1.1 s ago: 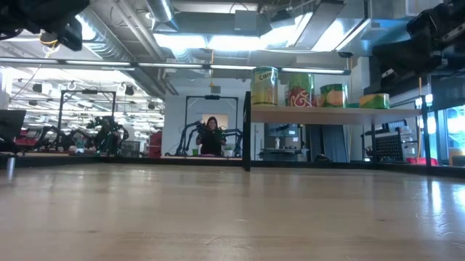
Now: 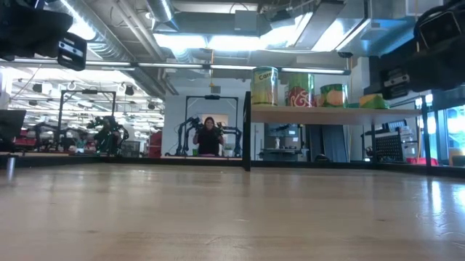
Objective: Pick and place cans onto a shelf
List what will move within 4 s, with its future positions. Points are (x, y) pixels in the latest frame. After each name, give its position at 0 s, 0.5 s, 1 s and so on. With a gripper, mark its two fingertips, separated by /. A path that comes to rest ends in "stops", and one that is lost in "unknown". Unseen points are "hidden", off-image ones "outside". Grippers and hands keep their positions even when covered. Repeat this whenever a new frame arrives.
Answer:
robot's left gripper: (66, 7)/(66, 7) (66, 19)/(66, 19) stops

